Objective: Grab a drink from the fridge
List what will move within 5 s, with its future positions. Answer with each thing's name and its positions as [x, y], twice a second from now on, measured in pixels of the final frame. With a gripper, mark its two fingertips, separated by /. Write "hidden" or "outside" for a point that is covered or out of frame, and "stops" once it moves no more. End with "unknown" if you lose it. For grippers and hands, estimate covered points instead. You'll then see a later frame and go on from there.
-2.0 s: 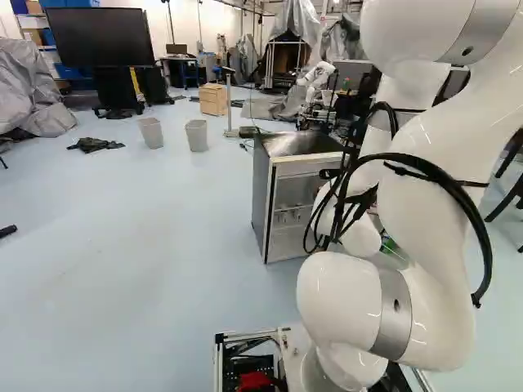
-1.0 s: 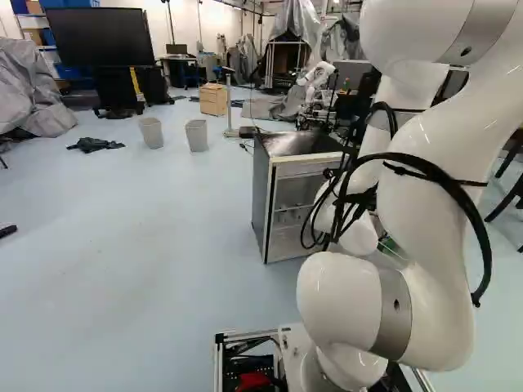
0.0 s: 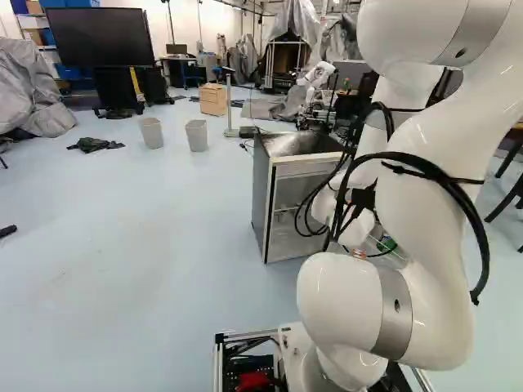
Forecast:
robot's right gripper: [352, 204]/[392, 213] [360, 206]/[400, 219] [357, 202]/[395, 214] [354, 197]/[391, 208] [352, 193]/[387, 203] [355, 192]/[389, 203] [356, 190]/[390, 201] [357, 188]/[390, 199] [358, 186]/[389, 202] stops

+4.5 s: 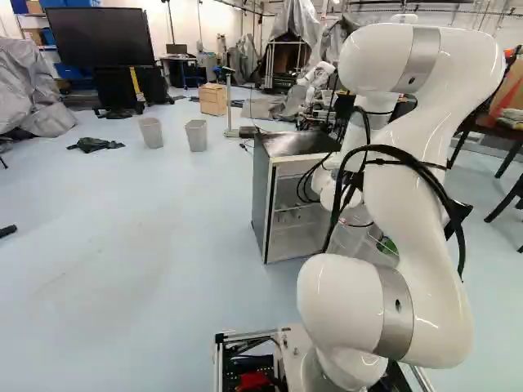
robot's right gripper: [360, 185]/[390, 202] [362, 183]/[391, 200] [362, 183]/[391, 200] [359, 185]/[388, 202] [360, 183]/[388, 200] [362, 183]/[391, 200] [361, 181]/[390, 197] [363, 181]/[392, 198] [366, 182]/[391, 197] [374, 186]/[384, 192] [374, 184]/[385, 190]

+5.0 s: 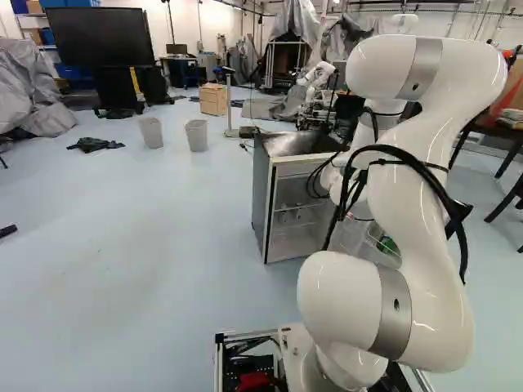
robot's right gripper: [374, 184]/[385, 190] [374, 181]/[385, 187] [373, 179]/[384, 184] [371, 176]/[382, 181] [361, 174]/[372, 179] [350, 175]/[362, 179] [337, 176]/[349, 179] [324, 176]/[336, 179] [314, 173]/[326, 175] [306, 172]/[318, 173] [299, 169]/[311, 169]

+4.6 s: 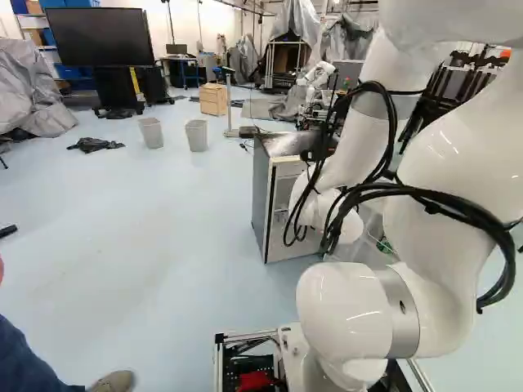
robot's right gripper: [305, 171]/[317, 172] [298, 168]/[310, 169] [294, 163]/[306, 163] [294, 154]/[306, 154] [293, 149]/[304, 148] [292, 143]/[303, 143] [289, 143]/[300, 142] [287, 139]/[298, 139] [285, 136]/[295, 136] stops

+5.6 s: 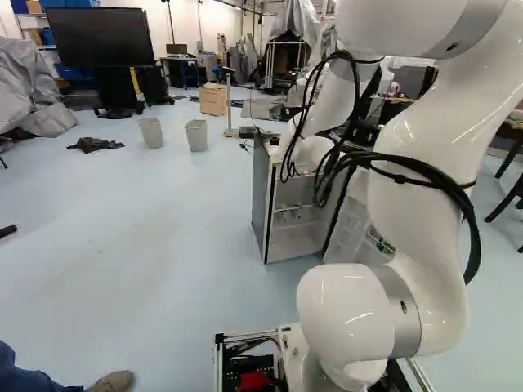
robot's right gripper: [275, 139]/[304, 138] [286, 139]/[316, 139] [301, 141]/[333, 143] [315, 141]/[348, 144] [328, 139]/[362, 143] [340, 143]/[375, 150] [351, 149]/[386, 158] [362, 154]/[396, 166] [371, 158]/[405, 172] [382, 158]/[416, 173] [391, 160]/[425, 175]

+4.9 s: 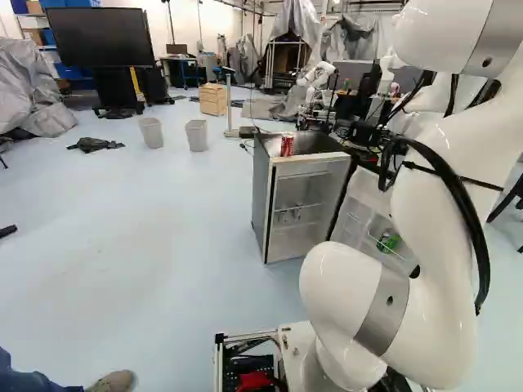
mini fridge door: [386, 227] [386, 227] [386, 227] [386, 227] [386, 227] [386, 227] [383, 228] [380, 228] [377, 229] [366, 229] [354, 228]
robot's right gripper: [390, 159]/[424, 175] [397, 160]/[431, 176] [400, 160]/[432, 175] [398, 161]/[430, 176] [395, 166]/[426, 181] [392, 171]/[422, 187] [392, 173]/[423, 189] [390, 175]/[422, 192] [387, 177]/[420, 195] [383, 179]/[416, 197] [379, 181]/[412, 199]

